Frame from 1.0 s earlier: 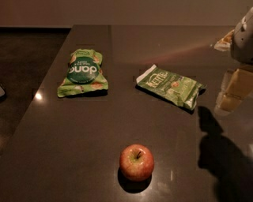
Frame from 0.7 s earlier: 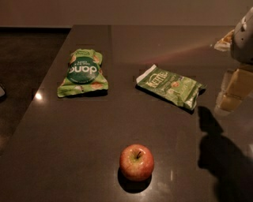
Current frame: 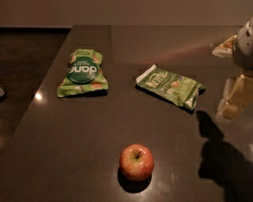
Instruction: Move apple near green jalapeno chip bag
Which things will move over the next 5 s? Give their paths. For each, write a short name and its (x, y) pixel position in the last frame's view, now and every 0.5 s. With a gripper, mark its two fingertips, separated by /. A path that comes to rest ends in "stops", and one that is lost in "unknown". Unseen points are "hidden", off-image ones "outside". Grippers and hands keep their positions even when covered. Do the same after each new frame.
red apple: (137, 163) (137, 163) (137, 163) (137, 163) (137, 163) (137, 161) (137, 158) (138, 151) (143, 138) (146, 122) (148, 112)
robot gripper: (213, 53)/(220, 120) (200, 71)/(210, 146) (185, 87)/(193, 167) (169, 101)/(174, 184) (153, 112)/(159, 195) (141, 123)/(146, 198) (135, 130)/(137, 185) (134, 131)/(133, 173) (140, 120)/(137, 159) (145, 105)/(139, 140) (149, 97)/(140, 128)

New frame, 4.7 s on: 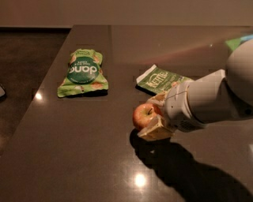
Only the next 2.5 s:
red apple: (147, 118) (149, 109) (151, 104) (153, 101) (155, 101) (157, 100)
robot gripper: (147, 102)/(139, 135) (150, 95)/(140, 125) (152, 91)/(142, 118) (156, 86)/(144, 117) (164, 78)/(145, 122) (168, 73)/(145, 126)

